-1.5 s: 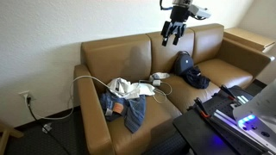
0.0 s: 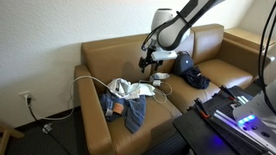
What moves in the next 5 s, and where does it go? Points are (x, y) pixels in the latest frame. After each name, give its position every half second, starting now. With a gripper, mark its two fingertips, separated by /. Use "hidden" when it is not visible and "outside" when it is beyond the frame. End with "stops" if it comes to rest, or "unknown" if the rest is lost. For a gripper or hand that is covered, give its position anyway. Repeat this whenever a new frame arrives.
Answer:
white cloth: (130, 89) (130, 89) (130, 89) (130, 89) (130, 89) (130, 89) (130, 88) (130, 83) (132, 73) (135, 63) (145, 57)
gripper: (154, 70)/(143, 72) (148, 80)/(138, 83) (135, 81)/(125, 84) (129, 80)/(119, 83) (131, 85)/(121, 88) (129, 84)/(120, 86) (126, 85)/(123, 86) (123, 77)/(123, 77) (127, 55)/(126, 55) (135, 45)/(135, 45) (146, 42)/(146, 41)

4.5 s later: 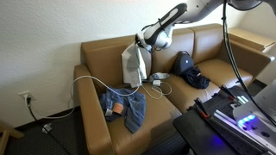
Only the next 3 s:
white cloth: (134, 64) (144, 58) (165, 49) (178, 52) (182, 62) (184, 61) (185, 64)
gripper: (135, 45)/(135, 45) (145, 43)/(144, 43) (174, 26)/(174, 25) (200, 34)/(200, 33) (190, 61)/(190, 57) (188, 54)/(188, 46) (189, 34)/(191, 26)

